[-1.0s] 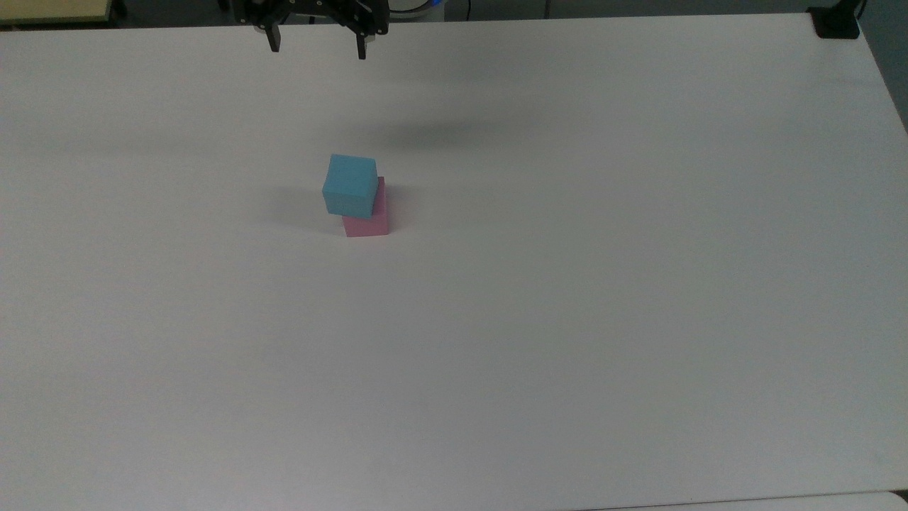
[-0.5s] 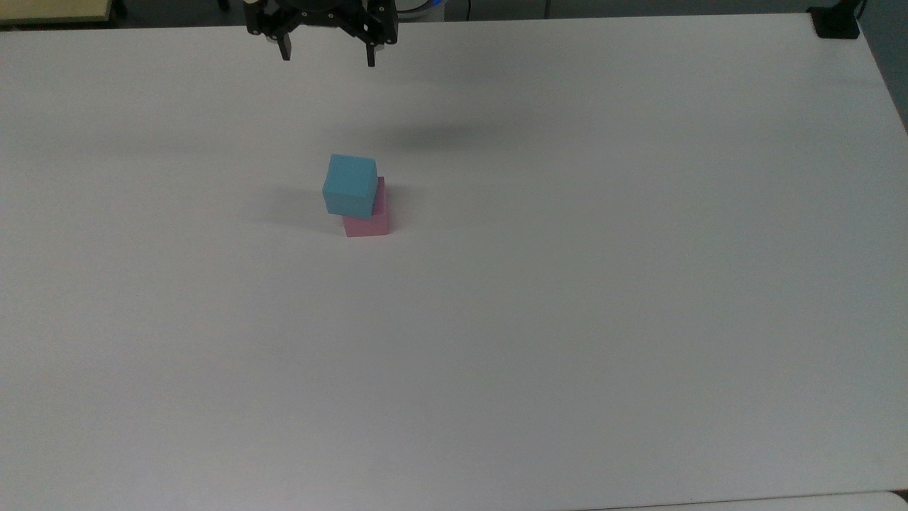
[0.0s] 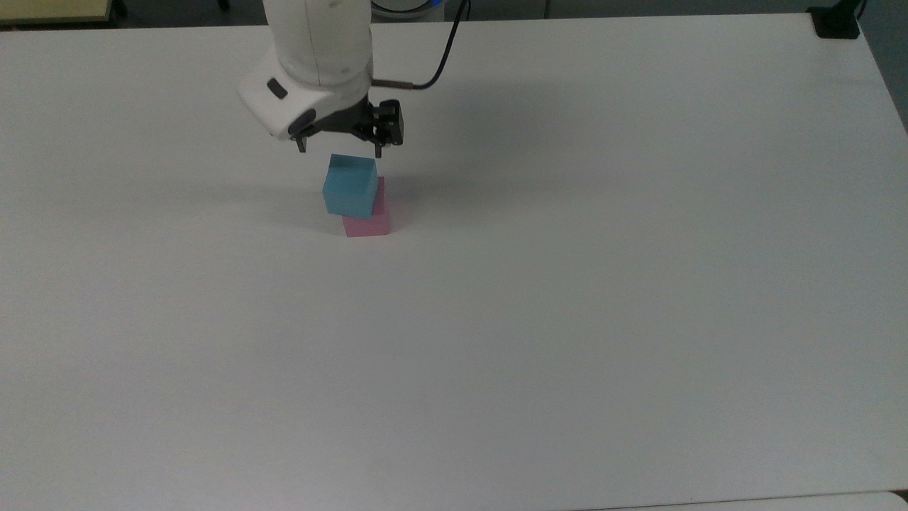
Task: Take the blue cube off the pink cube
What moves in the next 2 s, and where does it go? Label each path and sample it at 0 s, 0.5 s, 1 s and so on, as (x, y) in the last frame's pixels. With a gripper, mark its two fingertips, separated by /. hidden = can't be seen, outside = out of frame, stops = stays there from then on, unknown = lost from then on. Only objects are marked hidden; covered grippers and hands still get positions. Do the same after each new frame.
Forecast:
blue cube: (350, 186) (350, 186) (301, 180) (274, 221) (362, 282)
gripper: (306, 144)/(375, 150) (326, 184)/(376, 187) (292, 167)/(333, 169) (236, 208)/(276, 210) (356, 288)/(395, 290)

